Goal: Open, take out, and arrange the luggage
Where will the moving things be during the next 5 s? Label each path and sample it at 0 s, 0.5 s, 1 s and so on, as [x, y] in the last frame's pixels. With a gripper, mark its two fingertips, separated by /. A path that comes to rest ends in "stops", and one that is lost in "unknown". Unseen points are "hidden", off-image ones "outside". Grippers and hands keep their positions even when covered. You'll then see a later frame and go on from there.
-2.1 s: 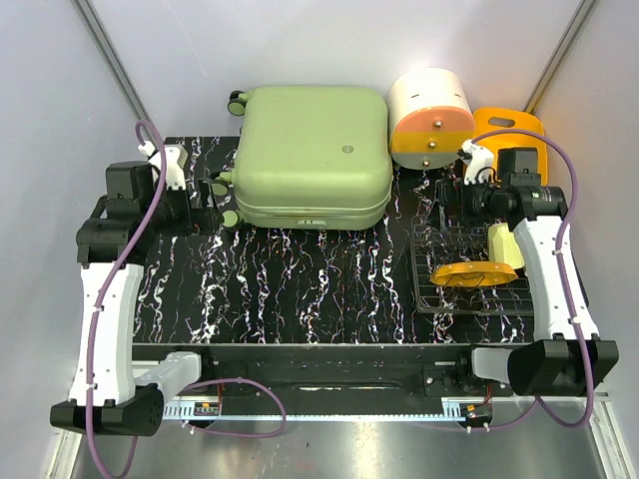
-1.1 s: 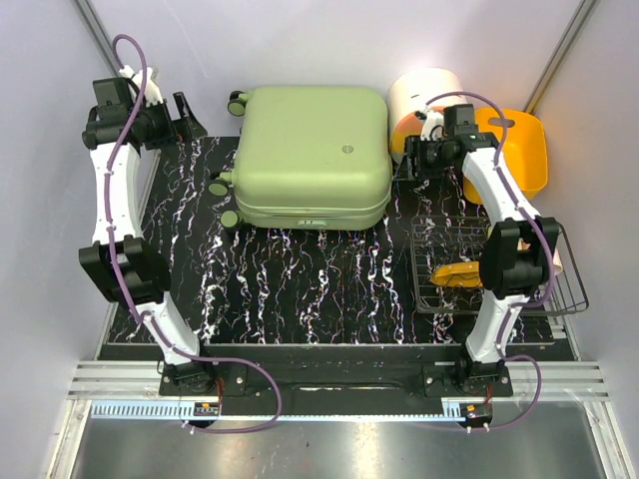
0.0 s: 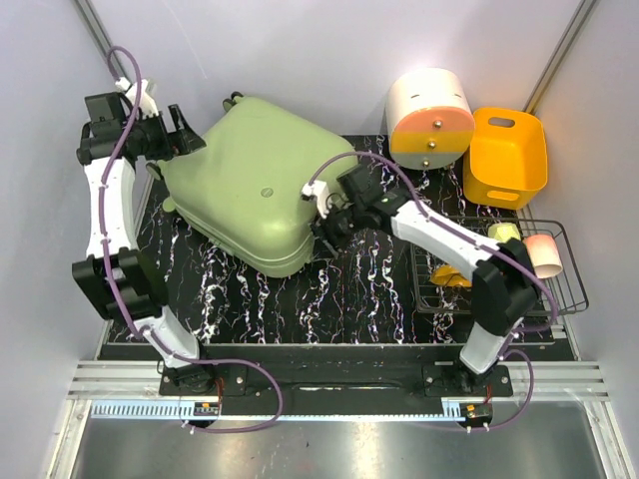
green hard-shell suitcase: [258, 185] [258, 185] [258, 185] [258, 185] [258, 185] [255, 190] [248, 204] [251, 212] [251, 212] [251, 212] [260, 209]
robot's left gripper: [179, 147]/[205, 142] [296, 185]/[317, 209] [334, 230]/[358, 251] [331, 227]/[354, 246] [335, 230]/[358, 247] [335, 239]/[338, 242] [291, 284]/[290, 290] [289, 275]/[277, 310] [201, 176]/[230, 209] [145, 200]/[172, 188] [179, 184]/[198, 169]
robot's right gripper: [313, 258]/[318, 247] [394, 176]/[411, 171] [421, 160]/[443, 162] [421, 160]/[443, 163] [419, 161]/[440, 163] [419, 161]/[439, 163] [412, 182]/[428, 184] [406, 193]/[421, 195] [397, 193]/[411, 194] [364, 196]/[371, 193] [350, 208]/[355, 205]

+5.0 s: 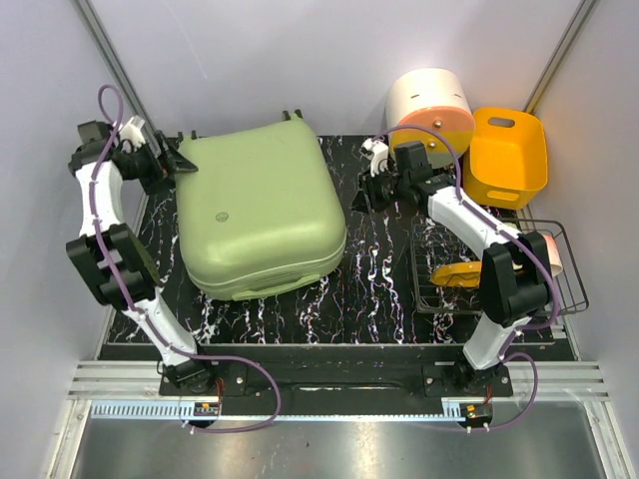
green hard-shell suitcase: [260, 209] [250, 202] [240, 195] stops
robot's left gripper: [180, 183]/[199, 168] [191, 143]/[217, 140] [179, 192]/[204, 185] [180, 197]/[205, 188] [172, 215]/[191, 197] [165, 236]/[179, 214] [156, 274]/[167, 244] [160, 279]/[171, 249] [164, 283]/[173, 253] [174, 281]/[184, 255] [184, 282]/[193, 262]
robot's right gripper: [350, 209]/[355, 206] [325, 233]/[329, 229] [276, 249]/[279, 243] [334, 222]/[341, 214] [324, 212]/[328, 207] [328, 208]/[328, 208] [338, 201]/[338, 201] [327, 216]/[336, 201] [330, 203]/[330, 203] stops

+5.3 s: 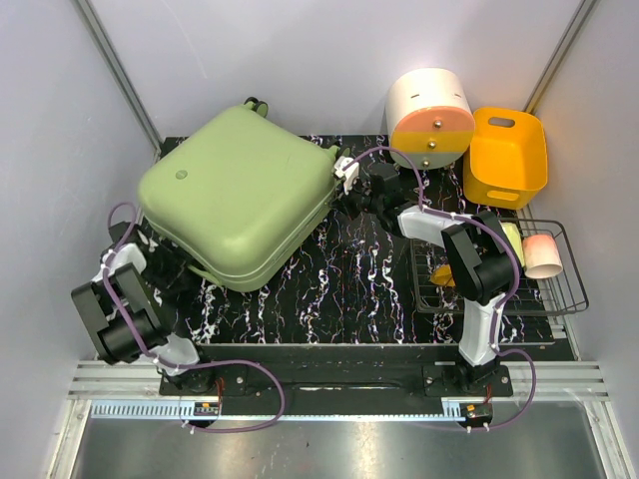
green hard-shell suitcase: [240, 195] [237, 200] [237, 200] [240, 192] [242, 187] [244, 184] [245, 184] [246, 184] [246, 184] [253, 184] [260, 179]
robot's left gripper: [188, 286]/[201, 266] [184, 276]/[188, 273] [164, 260]/[168, 257] [166, 241]/[169, 239] [171, 234]/[174, 232] [168, 232]/[177, 228] [134, 191]/[161, 182] [157, 217]/[187, 213] [182, 269]/[209, 274] [178, 252]/[204, 250] [168, 207]/[194, 201]
robot's right gripper: [330, 203]/[330, 203] [333, 214]/[333, 214] [337, 218]/[337, 218] [335, 205]/[335, 205] [331, 185]/[331, 185] [330, 182]/[339, 174] [346, 190]/[368, 171] [328, 162]/[351, 142] [316, 169]/[329, 165] [318, 205]/[324, 203] [285, 257]/[296, 252]

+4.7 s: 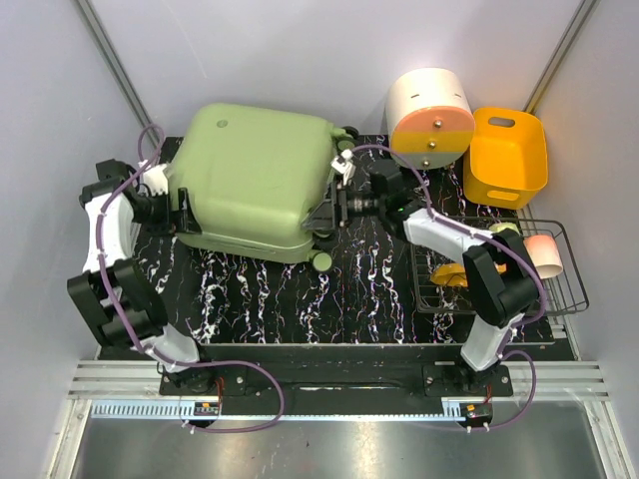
green hard-shell suitcase: [258, 184] [262, 176] [262, 176] [262, 176] [262, 176] [261, 176] [259, 178] [256, 179] [253, 179] [250, 175] [249, 172]
robot's left gripper: [175, 234]/[201, 231] [159, 197]/[184, 190] [160, 177]/[187, 178] [164, 176]/[190, 175] [179, 176]/[205, 179] [281, 203]/[292, 236] [324, 204]/[327, 237] [307, 237]/[307, 262] [253, 247]/[256, 272] [233, 237]/[237, 261] [228, 235]/[230, 259]
robot's right gripper: [302, 228]/[309, 227] [310, 242]/[324, 235] [332, 244]/[344, 233] [307, 235]/[317, 224] [313, 227]/[313, 227] [323, 216]/[323, 216] [323, 217]/[323, 217] [327, 214]/[327, 214] [343, 209]/[343, 209] [349, 196]/[349, 196] [340, 178]/[340, 178]

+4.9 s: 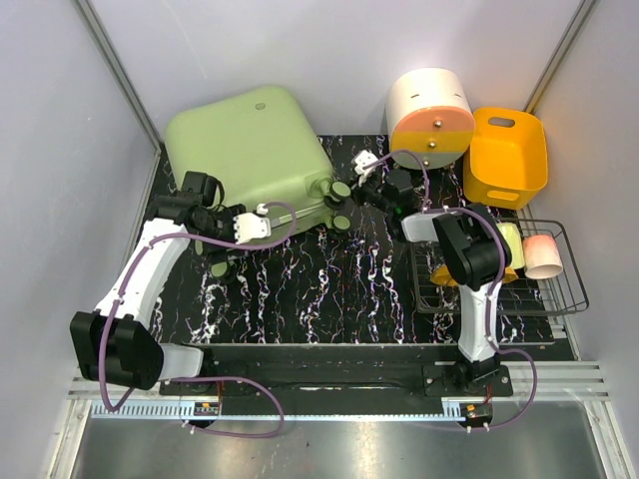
green hard-shell suitcase: [249, 172] [249, 172] [249, 172] [249, 172] [249, 172] [252, 179] [262, 201] [277, 199] [284, 196] [266, 195] [264, 194]
robot's left gripper: [228, 235]/[230, 259] [224, 232]/[229, 265] [199, 175]/[230, 199] [164, 196]/[198, 190] [161, 215]/[191, 200] [176, 199]/[200, 185] [184, 195]/[206, 185] [208, 165]/[226, 163] [184, 170]/[210, 172] [191, 212]/[217, 215] [191, 196]/[219, 201]
robot's right gripper: [341, 180]/[341, 180] [337, 170]/[348, 161] [351, 143]/[376, 125] [324, 199]/[347, 186] [314, 208]/[331, 197] [322, 216]/[335, 211] [318, 267]/[337, 251] [366, 225]/[376, 214] [348, 253]/[353, 244] [305, 255]/[311, 245] [322, 235]/[339, 214]

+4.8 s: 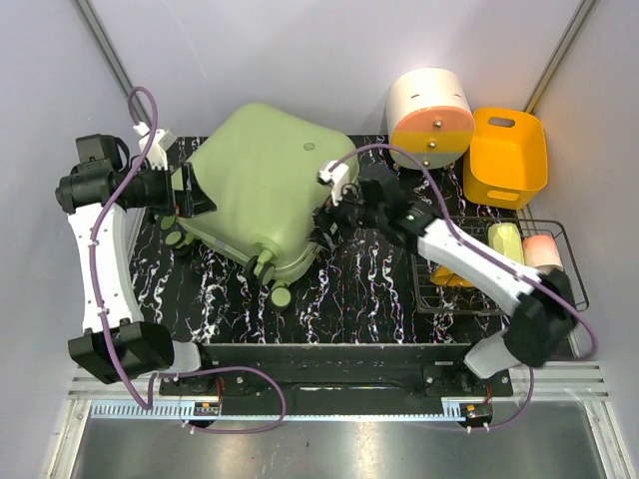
robot's left gripper: [189, 203]/[216, 206] [194, 193]/[221, 198] [193, 191]/[221, 197] [193, 191]/[221, 196] [218, 231]/[245, 245] [215, 242]/[243, 257] [233, 257]/[257, 273] [257, 259]/[276, 277] [244, 266]/[256, 277] [201, 266]/[213, 278] [192, 263]/[203, 276]
robot's right gripper: [308, 238]/[325, 216] [322, 262]/[336, 244] [311, 274]/[323, 257] [311, 262]/[315, 257] [322, 255]/[322, 255] [318, 253]/[318, 253] [319, 253]/[319, 253] [323, 249]/[323, 249] [336, 239]/[336, 239] [356, 227]/[356, 227] [369, 206]/[369, 206]

